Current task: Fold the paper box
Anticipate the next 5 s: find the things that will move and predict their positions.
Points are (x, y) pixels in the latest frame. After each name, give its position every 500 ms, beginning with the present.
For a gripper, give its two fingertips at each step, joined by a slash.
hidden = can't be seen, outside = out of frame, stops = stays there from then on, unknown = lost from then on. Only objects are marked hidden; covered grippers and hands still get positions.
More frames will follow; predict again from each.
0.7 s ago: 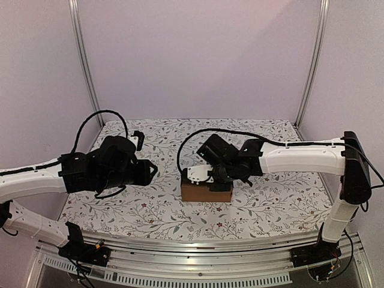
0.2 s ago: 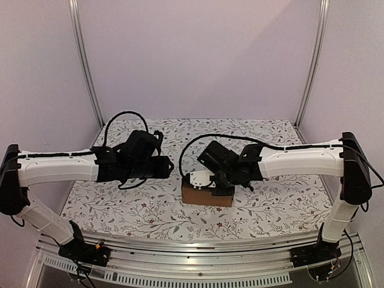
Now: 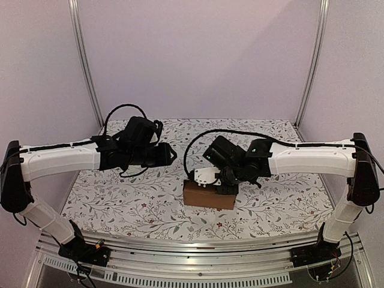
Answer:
robot's left gripper: (168, 157)/(176, 156) (185, 171)/(191, 168) (184, 186)/(189, 183) (182, 189)/(187, 185) (181, 190)/(187, 185) (181, 193)/(187, 188) (184, 195)/(189, 190) (185, 198)/(189, 194) (185, 198)/(189, 195) (187, 198)/(191, 196) (181, 193)/(186, 190)
robot's right gripper: (217, 186)/(217, 176) (240, 161)/(247, 150) (239, 174)/(246, 178) (235, 180)/(241, 187) (234, 182)/(239, 189) (233, 184)/(239, 192) (234, 187)/(239, 193) (235, 188)/(239, 193) (237, 193)/(240, 197) stops

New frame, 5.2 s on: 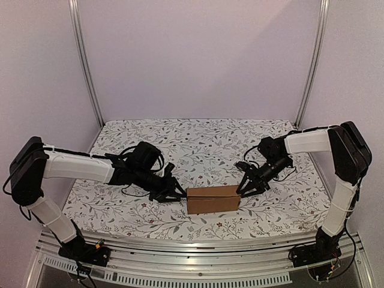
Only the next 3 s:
robot's left gripper: (181, 200)/(187, 196) (181, 197)/(186, 193) (187, 199)/(193, 194) (190, 199)/(194, 196) (191, 194)/(195, 192) (190, 198)/(194, 196) (194, 197)/(196, 195)

